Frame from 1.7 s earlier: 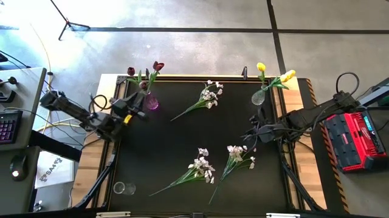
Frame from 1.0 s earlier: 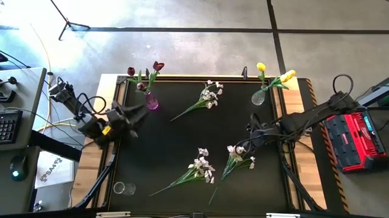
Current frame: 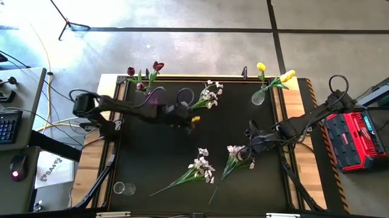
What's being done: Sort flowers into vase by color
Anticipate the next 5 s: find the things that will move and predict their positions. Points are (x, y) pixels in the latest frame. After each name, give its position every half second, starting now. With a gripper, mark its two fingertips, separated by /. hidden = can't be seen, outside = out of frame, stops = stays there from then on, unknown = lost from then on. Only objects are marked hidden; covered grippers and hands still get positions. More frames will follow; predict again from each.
white flower bunch: (204, 99) (204, 99) (204, 99) (205, 99) (205, 99) (205, 98) (208, 94) (216, 88) (187, 97) (147, 118) (114, 161)
left gripper: (187, 126)/(190, 133) (190, 115)/(196, 122) (192, 110)/(197, 115) (194, 110)/(196, 112) (190, 106)/(193, 111) (189, 109)/(192, 114) (192, 112)/(194, 114) (199, 111)/(201, 113) (180, 120)/(181, 122) (151, 138)/(153, 141) (120, 175)/(120, 177)
right gripper: (239, 156)/(237, 153) (240, 156)/(238, 153) (240, 157)/(238, 154) (240, 157)/(238, 154) (240, 157)/(238, 154) (241, 157)/(239, 154) (243, 158)/(241, 155) (244, 160)/(242, 155) (239, 163)/(237, 157) (230, 166)/(228, 159) (212, 167)/(210, 160)

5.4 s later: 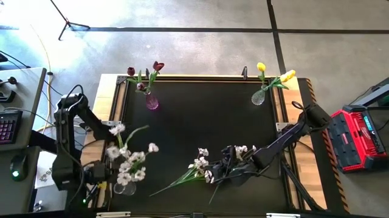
white flower bunch: (128, 161) (116, 155) (106, 149) (109, 145) (111, 146) (114, 157) (120, 166) (124, 170) (126, 171) (126, 168) (126, 161)
clear glass vase: (125, 188) (125, 188) (125, 189) (125, 189) (125, 189) (125, 189) (125, 189) (126, 189) (126, 187) (128, 180) (130, 172)
left gripper: (126, 171)/(126, 174) (117, 165)/(117, 168) (112, 163)/(112, 166) (113, 162)/(113, 164) (113, 163)/(113, 165) (114, 170)/(114, 172) (118, 176)/(118, 179) (121, 180)/(121, 182) (122, 179)/(122, 182) (124, 172)/(124, 175) (126, 163)/(126, 165)

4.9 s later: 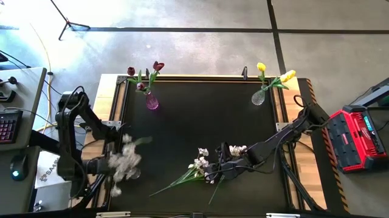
white flower bunch: (126, 162) (125, 156) (125, 151) (125, 146) (128, 152) (131, 156) (134, 157) (134, 156) (134, 153) stops
pinkish white flower bunch: (233, 165) (233, 165) (233, 165) (233, 165) (233, 165) (233, 165) (233, 165) (233, 162) (231, 157) (221, 144) (212, 119)
clear glass vase: (130, 172) (132, 171) (133, 170) (135, 169) stops
left gripper: (126, 164)/(126, 167) (126, 158)/(125, 161) (126, 152)/(125, 155) (126, 145)/(125, 150) (124, 131)/(120, 142) (123, 121)/(120, 132) (127, 116)/(126, 126) (143, 120)/(142, 130) (159, 119)/(158, 128) (167, 117)/(166, 127) (171, 116)/(171, 125)
right gripper: (204, 174)/(202, 168) (206, 177)/(204, 170) (208, 180)/(205, 173) (210, 183)/(207, 176) (214, 184)/(210, 175) (221, 184)/(216, 176) (229, 181)/(222, 176) (226, 172)/(223, 170) (225, 168)/(222, 166) (222, 162)/(220, 160) (215, 147)/(215, 145)

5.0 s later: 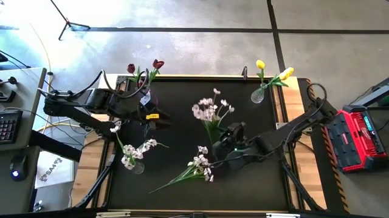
pinkish white flower bunch: (212, 119) (193, 111) (189, 108) (188, 107) (190, 105) (150, 90) (132, 108) (132, 118) (133, 129) (131, 133) (130, 137)
left gripper: (171, 116)/(171, 125) (174, 116)/(175, 128) (181, 117)/(181, 127) (188, 119)/(189, 124) (187, 119)/(187, 121) (151, 104)/(152, 106) (128, 122)/(128, 124) (129, 133)/(128, 135) (130, 142)/(129, 144) (129, 146)/(128, 147) (128, 148)/(127, 150)
right gripper: (215, 147)/(215, 145) (199, 122)/(199, 120) (194, 119)/(194, 117) (193, 117)/(193, 116) (196, 123)/(196, 113) (207, 117)/(213, 110) (210, 122)/(217, 117) (210, 126)/(216, 121) stops

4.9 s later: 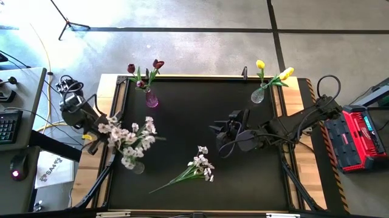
left gripper: (128, 148)/(127, 150) (128, 149)/(127, 151) (130, 147)/(128, 151) (131, 142)/(123, 151) (124, 130)/(116, 140) (119, 102)/(115, 110) (132, 108)/(129, 118) (155, 108)/(154, 117) (179, 106)/(180, 112) (184, 104)/(186, 110) (173, 104)/(174, 111)
right gripper: (208, 126)/(214, 121) (208, 127)/(213, 121) (208, 128)/(213, 123) (207, 131)/(213, 125) (208, 140)/(213, 134) (211, 154)/(216, 148) (209, 154)/(214, 150) (209, 155)/(213, 150) (212, 159)/(216, 154) (212, 167)/(214, 160) (200, 177)/(198, 166)

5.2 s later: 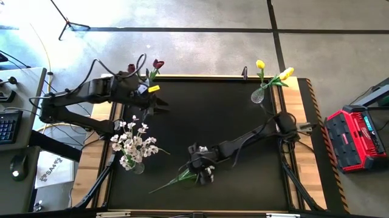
white flower bunch: (191, 170) (194, 167) (196, 148) (197, 133) (192, 130) (190, 128) (190, 126) (174, 98) (150, 70) (116, 71) (105, 82)
left gripper: (169, 104)/(170, 111) (167, 104)/(168, 111) (170, 105)/(168, 113) (172, 107)/(168, 116) (174, 113)/(169, 119) (173, 113)/(172, 115) (174, 110)/(173, 112) (162, 96)/(161, 98) (144, 84)/(144, 85) (119, 87)/(119, 89) (115, 99)/(115, 101)
right gripper: (196, 180)/(192, 168) (192, 170)/(191, 168) (193, 146)/(192, 144) (192, 126)/(191, 124) (188, 123)/(186, 121) (187, 122)/(184, 119) (188, 121)/(182, 115) (194, 106)/(194, 100) (200, 93)/(204, 87) (199, 98)/(203, 92) (200, 101)/(204, 96)

